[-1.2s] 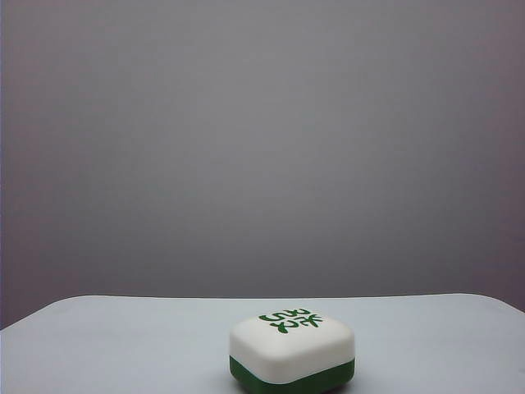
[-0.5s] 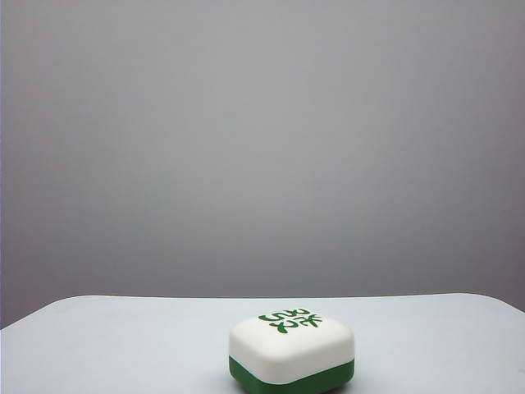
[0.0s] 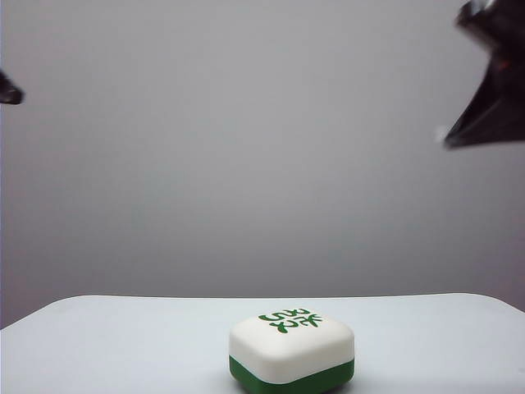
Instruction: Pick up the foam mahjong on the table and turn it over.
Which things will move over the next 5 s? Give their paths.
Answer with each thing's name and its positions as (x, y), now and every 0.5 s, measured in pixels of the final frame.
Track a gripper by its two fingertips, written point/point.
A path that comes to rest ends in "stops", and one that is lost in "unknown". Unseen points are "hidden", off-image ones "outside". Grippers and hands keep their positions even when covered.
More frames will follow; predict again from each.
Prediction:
green and white foam mahjong tile: (292, 352) (292, 352) (292, 352) (292, 352) (292, 351) (304, 339) (359, 300) (418, 282) (408, 314) (375, 334) (363, 345)
robot's left gripper: (23, 95)/(24, 95) (94, 73)/(95, 73) (116, 55)/(116, 54) (116, 55)/(116, 55) (122, 73)/(122, 73) (123, 79)/(123, 79) (123, 79)/(123, 78) (125, 73)/(126, 73) (125, 73)/(126, 73) (126, 75)/(126, 75) (121, 81)/(121, 81)
robot's right gripper: (441, 143)/(443, 145) (347, 240)/(407, 293) (293, 243)/(354, 320) (282, 287)/(340, 373) (280, 324)/(311, 375) (290, 339)/(298, 349) (374, 288)/(382, 291) (418, 248)/(424, 244) (403, 311)/(416, 295) (322, 294)/(349, 280) (316, 238)/(322, 237)

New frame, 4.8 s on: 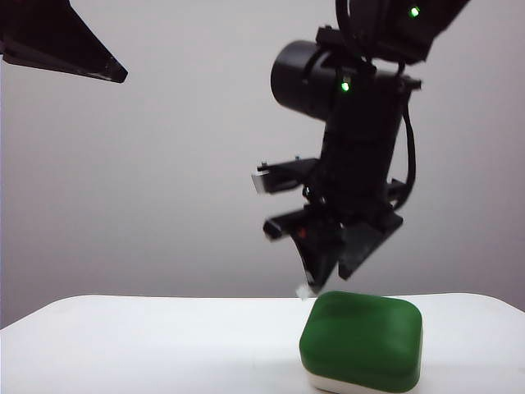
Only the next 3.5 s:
robot's left gripper: (126, 76)/(126, 75) (109, 93)/(109, 93) (65, 54)/(66, 54) outside outside outside outside outside
robot's right gripper: (310, 292)/(339, 280) (338, 199)/(342, 199) (447, 183)/(450, 183) (519, 83)/(522, 84) outside outside outside outside

